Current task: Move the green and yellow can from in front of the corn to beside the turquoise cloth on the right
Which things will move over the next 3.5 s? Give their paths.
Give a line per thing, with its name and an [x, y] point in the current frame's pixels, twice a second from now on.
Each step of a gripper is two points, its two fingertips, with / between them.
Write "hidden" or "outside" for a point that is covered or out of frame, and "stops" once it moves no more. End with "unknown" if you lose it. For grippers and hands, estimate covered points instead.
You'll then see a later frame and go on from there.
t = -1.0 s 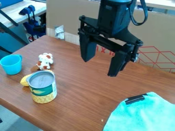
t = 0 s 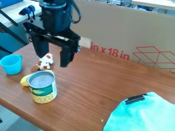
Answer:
green and yellow can: [43, 87] [43, 87] [43, 87] [43, 87] [43, 87] [48, 87] [75, 87] [112, 89]
black robot gripper: [41, 57]/[63, 66] [36, 64]/[56, 71] [23, 73]/[43, 79] [18, 79]/[38, 84] [20, 83]/[41, 85] [29, 86]/[50, 85] [58, 85]/[79, 85] [96, 86]/[116, 87]

